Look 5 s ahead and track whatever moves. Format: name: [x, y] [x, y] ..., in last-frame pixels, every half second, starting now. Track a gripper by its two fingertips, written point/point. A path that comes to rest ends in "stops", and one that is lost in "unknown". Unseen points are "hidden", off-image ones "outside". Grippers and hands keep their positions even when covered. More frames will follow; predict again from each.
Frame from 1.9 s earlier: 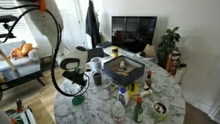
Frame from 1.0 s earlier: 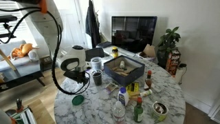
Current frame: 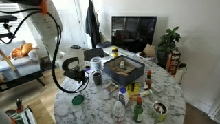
small clear plastic cup: [82, 87] [82, 87] [83, 86] [84, 80] [85, 76] [89, 73] [91, 72] [92, 72] [92, 71] stops
gripper: [84, 85]/[80, 83] [82, 84]/[82, 84] [83, 84]/[83, 84] [85, 79]/[85, 79] [86, 73]/[86, 73] [89, 71]/[89, 71] [92, 69]/[92, 69] [93, 70]/[93, 70] [92, 69]/[92, 69] stops

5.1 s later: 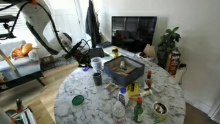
small clear plastic cup: [92, 70] [94, 70] [95, 69] stops
gripper: [93, 68]/[93, 68] [94, 68]/[94, 68] [95, 66]/[95, 66] [95, 65]/[95, 66] [95, 65]/[95, 65] [96, 64]/[96, 64] [97, 63]/[97, 63] [97, 63]/[97, 63] [97, 63]/[97, 64] stops

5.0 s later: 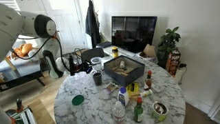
small clear plastic cup: [96, 68] [95, 68] [95, 68] [95, 68] [95, 68] [97, 67] [97, 66] [94, 67] [89, 69] [82, 72] [77, 74]
gripper: [96, 64]/[96, 65] [96, 64]/[96, 64] [95, 63]/[95, 64] [95, 63]/[95, 64] [96, 64]/[96, 64] [97, 63]/[97, 63] [97, 62]/[97, 63] [95, 64]/[94, 64] [90, 66]/[89, 66] [83, 69]/[82, 69] [77, 73]/[77, 73]

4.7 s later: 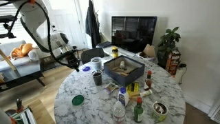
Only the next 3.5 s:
small clear plastic cup: [78, 74] [77, 75] [76, 76] [76, 79] [77, 81] stops
gripper: [79, 71]/[79, 71] [77, 73]/[77, 73] [77, 73]/[77, 73] [77, 77]/[77, 77] [79, 78]/[79, 78] [82, 78]/[78, 79] [82, 70]/[75, 70] [82, 58]/[74, 57]

